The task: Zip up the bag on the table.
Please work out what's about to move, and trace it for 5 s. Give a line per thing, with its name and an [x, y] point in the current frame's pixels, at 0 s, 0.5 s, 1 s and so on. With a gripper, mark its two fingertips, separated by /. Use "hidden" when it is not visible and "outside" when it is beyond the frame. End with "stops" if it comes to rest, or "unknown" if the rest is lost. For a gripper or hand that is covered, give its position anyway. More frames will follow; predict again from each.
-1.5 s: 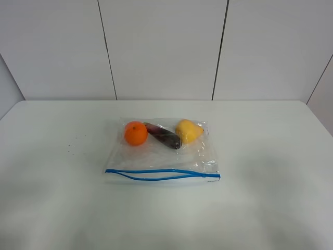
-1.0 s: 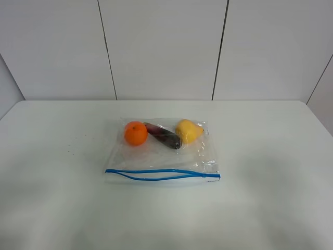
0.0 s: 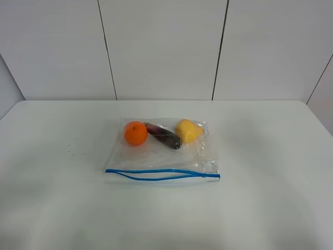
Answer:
clear zip bag with blue zipper holding produce: [162, 150] [162, 150] [162, 150] [162, 150] [162, 150] [162, 150] [162, 150] [161, 148] [160, 144] [159, 144] [158, 138]
right gripper: outside outside [214, 140]/[226, 152] [213, 145]/[225, 157] [211, 152]/[224, 164] [210, 160]/[223, 172] [202, 159]/[216, 170] [195, 162]/[207, 171] [200, 167]/[202, 169] [200, 166]/[202, 169] [200, 156]/[202, 159]

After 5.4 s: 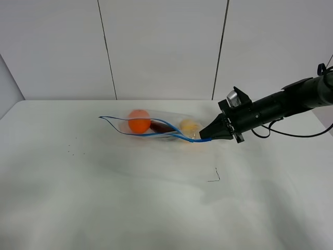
left gripper: outside outside outside outside outside [61, 68]/[79, 105] [134, 97]/[141, 140] [163, 123]/[164, 162] [185, 123]/[185, 161] [199, 132]/[197, 162] [197, 136]/[196, 153]

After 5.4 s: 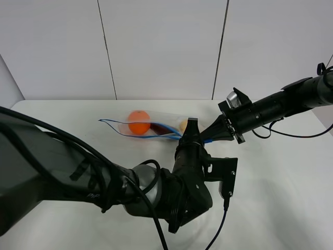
left gripper: [194, 140]/[194, 143] [194, 140]/[194, 143] [193, 140]/[193, 142] [187, 137]/[187, 139] [166, 135]/[166, 137] [144, 134]/[144, 136] [123, 131]/[123, 133] [108, 128]/[108, 130] [101, 126]/[101, 128] [99, 126]/[99, 128] [98, 122]/[99, 132]

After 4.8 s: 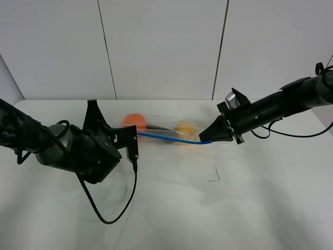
left gripper: [98, 126]/[98, 128] [97, 119]/[100, 136] [97, 112]/[102, 145] [107, 102]/[100, 127] [94, 80]/[81, 99] outside outside outside outside outside outside

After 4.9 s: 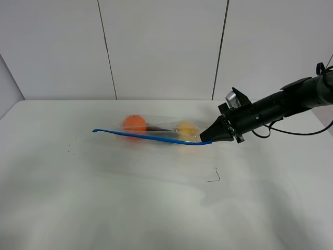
clear zip bag with blue zipper holding produce: [156, 129] [156, 129] [156, 129] [156, 129] [156, 134] [157, 143] [157, 154] stops
right gripper: [200, 138]/[202, 140] [200, 138]/[202, 140] [200, 138]/[202, 140] [200, 138]/[203, 140] [196, 131]/[207, 143] [212, 132]/[232, 141] [241, 133]/[270, 132] [267, 114]/[303, 109] [279, 102]/[312, 99] [299, 97]/[318, 97] outside

